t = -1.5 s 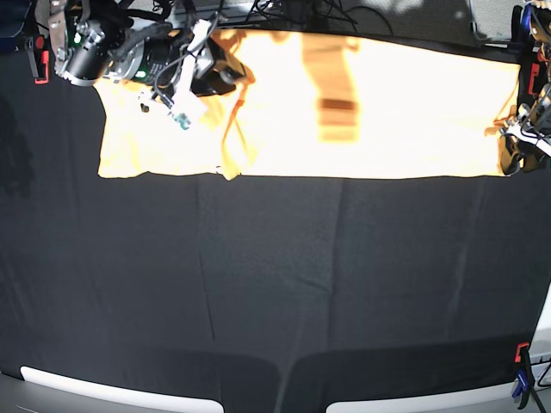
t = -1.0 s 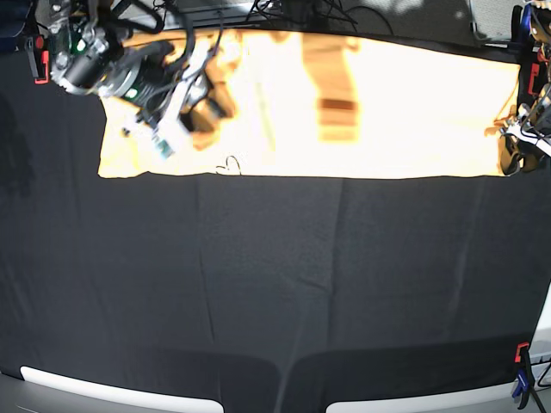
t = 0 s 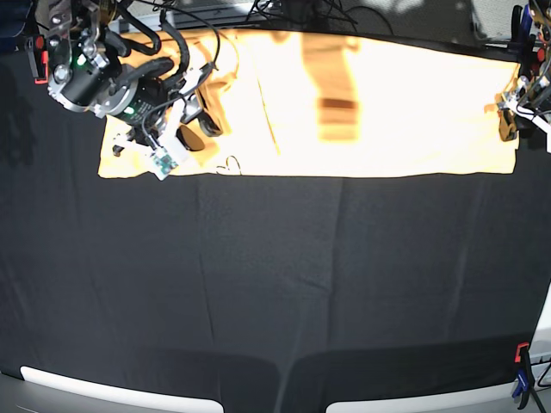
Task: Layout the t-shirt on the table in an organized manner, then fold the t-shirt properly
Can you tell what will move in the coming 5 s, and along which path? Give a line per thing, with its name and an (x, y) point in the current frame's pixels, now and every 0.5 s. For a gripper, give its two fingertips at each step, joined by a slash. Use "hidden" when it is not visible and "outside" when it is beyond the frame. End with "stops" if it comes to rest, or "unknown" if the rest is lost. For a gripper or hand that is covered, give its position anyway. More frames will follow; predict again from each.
yellow t-shirt: (303, 106) (315, 107) (327, 108) (337, 110) (312, 109) (289, 108) (283, 108) stops
robot's left gripper: (519, 136)/(503, 138) (491, 126)/(477, 125) (526, 135)/(525, 135) (531, 148)/(529, 148) (383, 127)/(381, 126) (345, 143)/(342, 142) (314, 151)/(312, 150) (309, 155)/(286, 142) (401, 197)/(376, 187) (407, 198)/(383, 188) (408, 198)/(383, 188)
robot's right gripper: (222, 133)/(207, 147) (222, 133)/(207, 147) (218, 136)/(203, 150) (178, 149)/(163, 162) (163, 160)/(147, 171) (163, 160)/(147, 171) (163, 160)/(147, 171) (161, 153)/(145, 164) (125, 145)/(112, 150) (176, 116)/(156, 126) (210, 107)/(194, 116)

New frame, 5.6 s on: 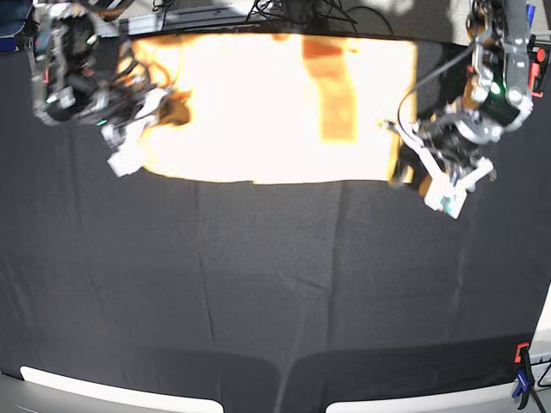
yellow t-shirt: (270, 108) (286, 121) (315, 117) (331, 120) (338, 118) stops
robot's left gripper: (416, 192)/(391, 182) (417, 133)/(394, 123) (408, 110)/(387, 100) (411, 110)/(390, 99) (467, 117)/(445, 111) (485, 126)/(463, 121) stops
robot's right gripper: (181, 120)/(180, 121) (215, 161)/(213, 162) (334, 153)/(332, 154) (417, 141)/(394, 160) (449, 137)/(429, 160) (397, 102)/(380, 135) (347, 45)/(340, 77) (327, 61)/(322, 89) (308, 80)/(305, 99) (306, 106)/(306, 107) (350, 87)/(350, 88)

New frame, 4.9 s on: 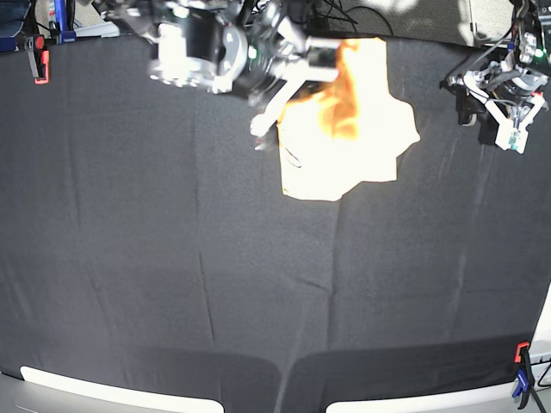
yellow t-shirt: (338, 118) (338, 118) (338, 118) (339, 118) (339, 118) (339, 118) (339, 118) (341, 118) (345, 120) (349, 117) (349, 116)
robot's left gripper: (485, 128)/(463, 123) (485, 128)/(463, 123) (483, 128)/(461, 123) (481, 129)/(460, 124) (481, 129)/(460, 124) (481, 129)/(460, 124) (481, 129)/(460, 124) (481, 129)/(460, 124) (481, 129)/(460, 124) (507, 126)/(485, 119) outside/(540, 130)
robot's right gripper: (327, 105)/(327, 106) (355, 90)/(353, 98) (318, 68)/(315, 95) (307, 95)/(305, 121) (339, 77)/(336, 105) (309, 107)/(304, 134) (307, 98)/(304, 121) (311, 119)/(311, 120) (391, 94)/(390, 95) (459, 96)/(459, 97) (495, 58)/(491, 87)

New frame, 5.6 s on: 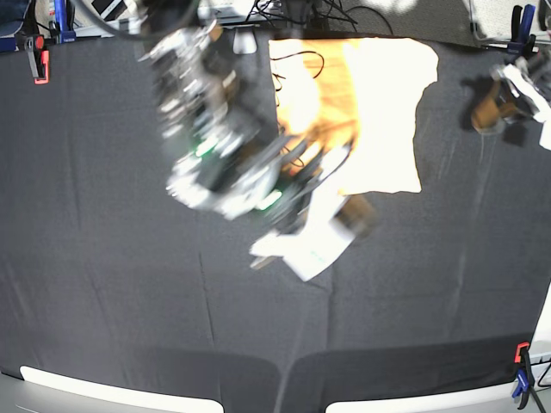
yellow t-shirt: (349, 114) (349, 114) (349, 114) (348, 121) (354, 141) (358, 147) (359, 140) (360, 134) (362, 135) (367, 142) (371, 150)
robot's left gripper: (478, 126)/(478, 126) (423, 62)/(423, 62) (377, 43)/(377, 43) (384, 55)/(384, 55) (413, 136)/(413, 136) (442, 173)/(442, 173) (448, 159)/(448, 159) (427, 98)/(427, 98) (399, 108)/(399, 108) (406, 150)/(406, 150) (430, 162)/(430, 162)
robot's right gripper: (385, 232)/(385, 232) (322, 233)/(322, 233) (316, 250)/(316, 250) (313, 245)/(313, 245) (300, 219)/(300, 219) (304, 159)/(304, 159) (281, 141)/(281, 141) (275, 189)/(275, 189) (280, 149)/(280, 149) (301, 94)/(301, 94) (288, 122)/(288, 122)

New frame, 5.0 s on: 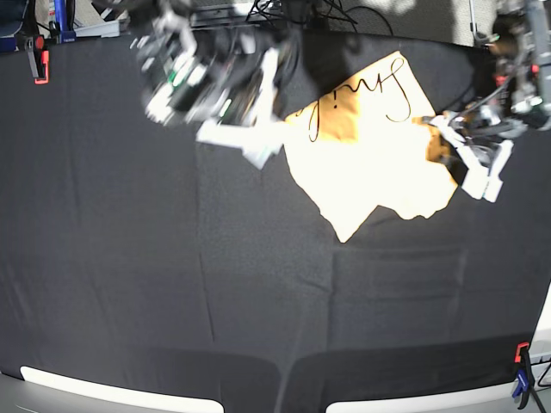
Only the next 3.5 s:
yellow t-shirt: (371, 150) (369, 141) (367, 132) (366, 125) stops
robot's left gripper: (430, 162)/(430, 162) (450, 130)/(450, 130) (435, 129)/(435, 129) (426, 142)/(426, 142) (457, 110)/(457, 110) outside outside outside
robot's right gripper: (288, 122)/(288, 122) (295, 181)/(295, 181) (320, 114)/(320, 114) (325, 93)/(325, 93) (258, 128)/(258, 128) (215, 8)/(215, 8) outside outside

